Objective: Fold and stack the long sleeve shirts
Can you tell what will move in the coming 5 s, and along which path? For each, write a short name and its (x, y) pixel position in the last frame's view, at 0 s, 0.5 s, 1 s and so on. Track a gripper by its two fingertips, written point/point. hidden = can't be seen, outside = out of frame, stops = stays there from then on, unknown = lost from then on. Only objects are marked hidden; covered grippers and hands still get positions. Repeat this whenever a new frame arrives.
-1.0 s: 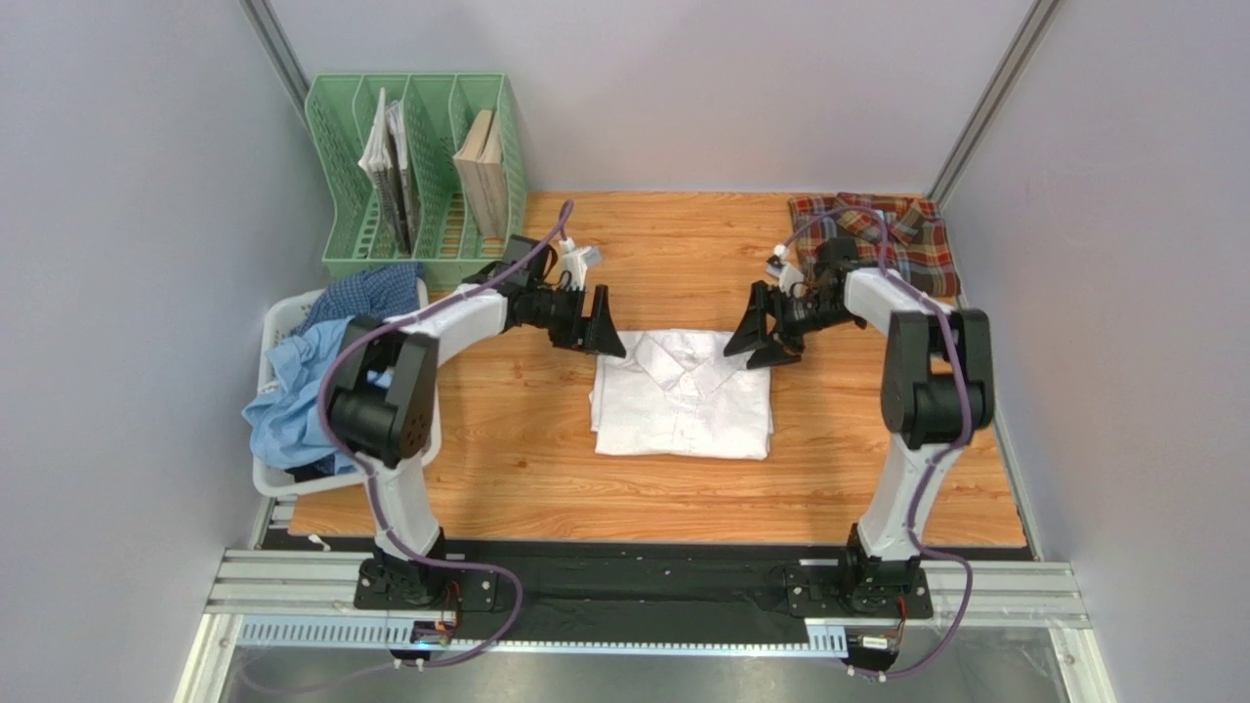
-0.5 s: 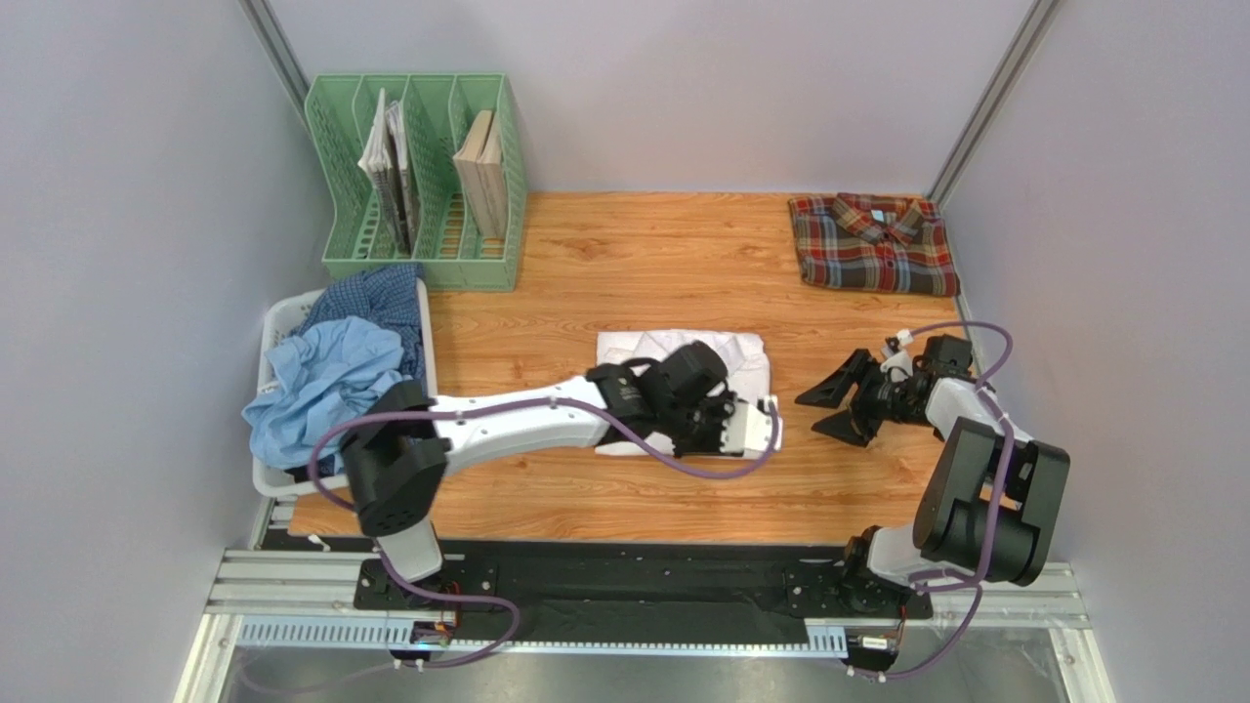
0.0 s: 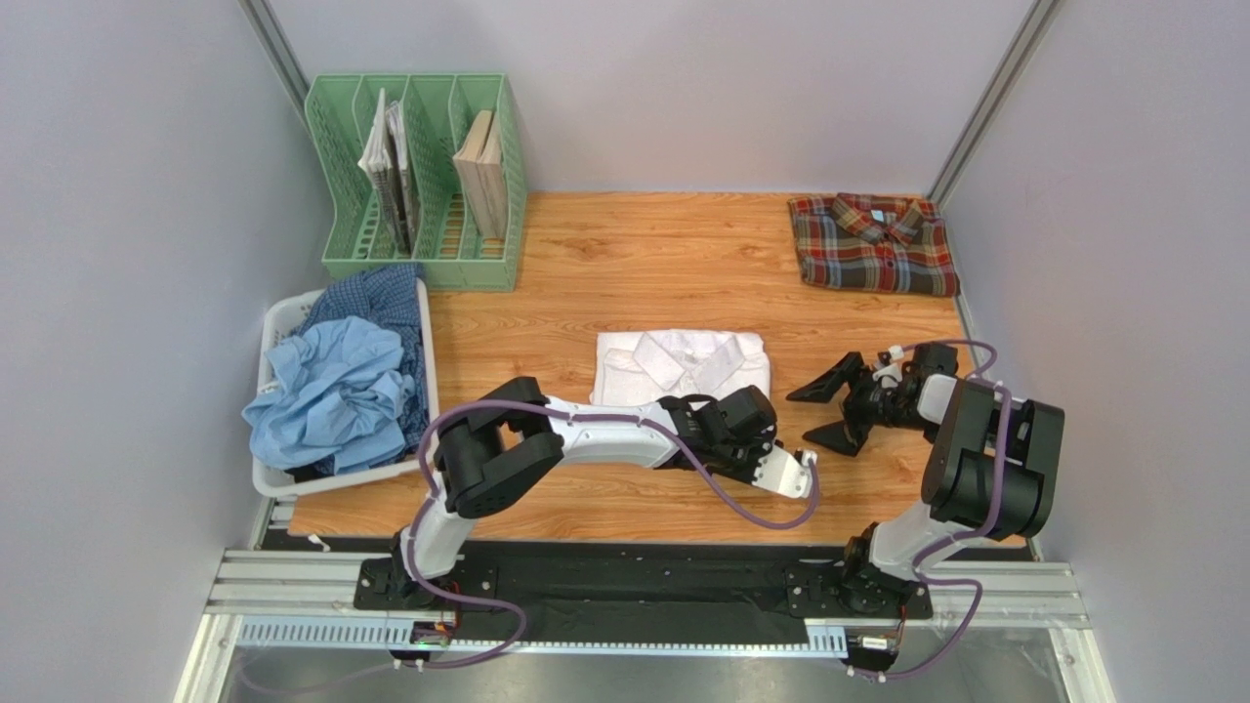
white folded shirt: (682, 392) (684, 392) (683, 392) (679, 388) (676, 384) (680, 378) (695, 354) (737, 261) (797, 239) (827, 211) (841, 204)
robot's left gripper: (747, 453)/(744, 464) (743, 426)/(743, 426) (766, 428)/(762, 453) (758, 443)/(758, 443) (758, 416)/(758, 416) (760, 416)/(760, 416) (689, 363)/(699, 406) (584, 388)/(604, 431) (566, 412)/(586, 457) stops
robot's right gripper: (787, 396)/(802, 433) (763, 390)/(778, 429) (768, 388)/(783, 428) (772, 388)/(787, 429) (752, 384)/(766, 422) (724, 369)/(734, 396) (738, 330)/(738, 330) (781, 242)/(781, 242) (831, 214)/(831, 214) (852, 182)/(852, 182) (868, 173)/(868, 173)

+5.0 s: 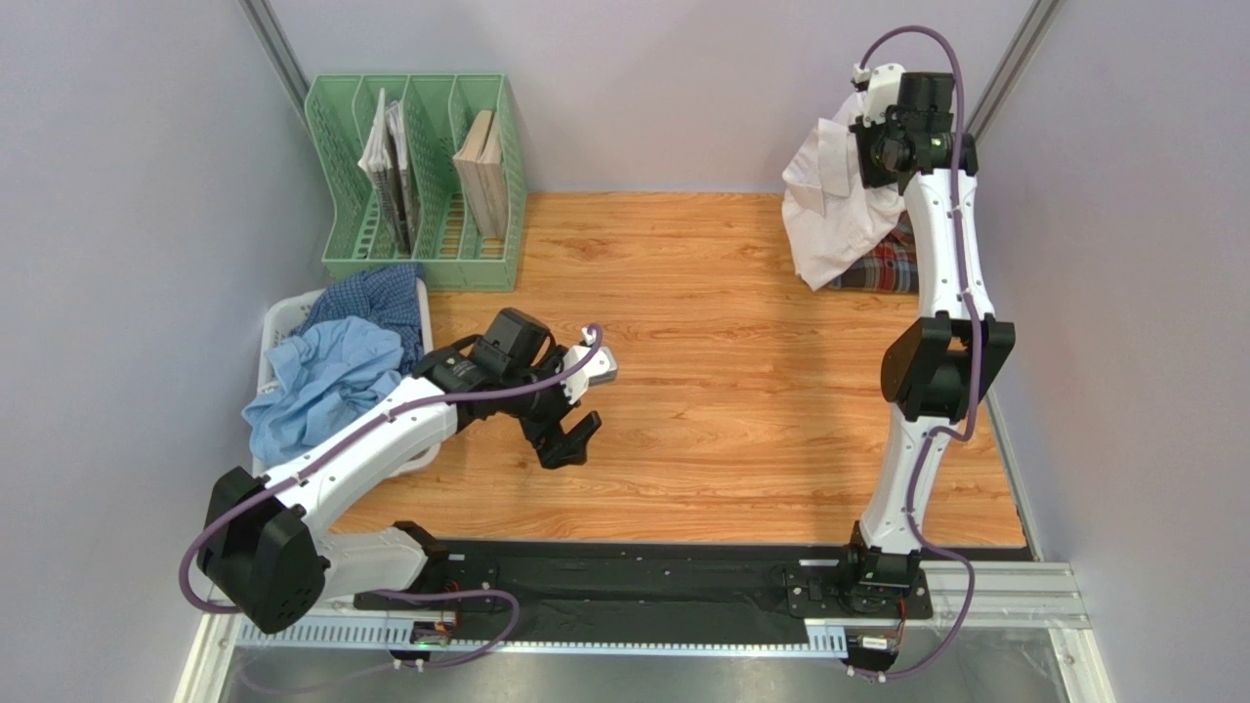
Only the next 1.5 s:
white folded shirt: (842, 203) (864, 219) (878, 234) (887, 234)
robot's left gripper: (566, 415)/(585, 459) (564, 421)/(583, 464) (557, 419)/(579, 460) (528, 308)/(562, 335)
robot's right gripper: (870, 173)/(870, 173) (895, 191)/(895, 191) (911, 210)/(959, 207) (945, 162)/(1009, 152)

